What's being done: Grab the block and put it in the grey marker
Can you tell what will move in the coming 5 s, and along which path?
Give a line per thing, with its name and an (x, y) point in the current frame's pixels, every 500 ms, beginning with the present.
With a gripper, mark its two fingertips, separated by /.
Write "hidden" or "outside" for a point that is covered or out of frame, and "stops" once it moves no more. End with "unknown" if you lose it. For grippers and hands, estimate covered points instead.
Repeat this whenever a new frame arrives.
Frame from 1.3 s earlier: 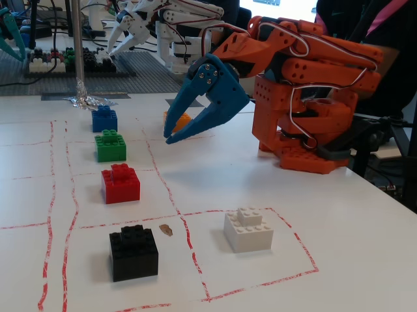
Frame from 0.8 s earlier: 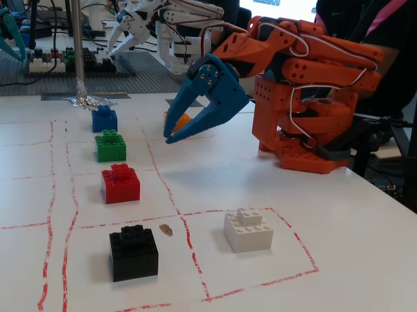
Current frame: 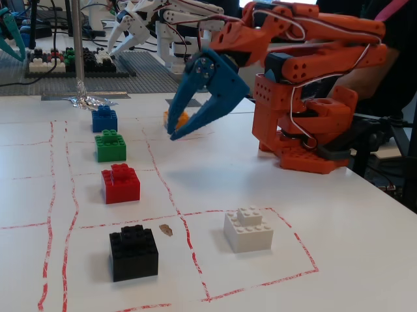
orange toy block: (177, 120) (177, 120) (177, 120) (177, 120) (177, 120) (177, 120) (178, 119) (180, 119) (179, 115) (169, 94) (172, 83)
blue robot gripper: (170, 133)/(172, 139) (175, 111)/(177, 116) (177, 98)/(179, 101) (168, 88)/(186, 102) (162, 90)/(189, 110) (165, 106)/(190, 124) (172, 114)/(192, 129) (173, 115)/(191, 129) (171, 113)/(189, 125) (157, 98)/(182, 104) (157, 91)/(184, 91)

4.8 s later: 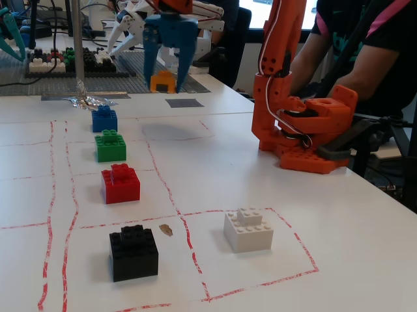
orange toy block: (164, 82) (181, 85) (183, 90) (183, 93) stops
blue robot gripper: (149, 90)/(177, 92) (166, 92)/(192, 90) (169, 95)/(193, 92) (168, 95)/(193, 93) (165, 95)/(194, 95) (161, 86)/(197, 91) (178, 61)/(189, 61) (138, 55)/(142, 60) (129, 62)/(130, 68) (141, 96)/(142, 102) (156, 126)/(157, 132)

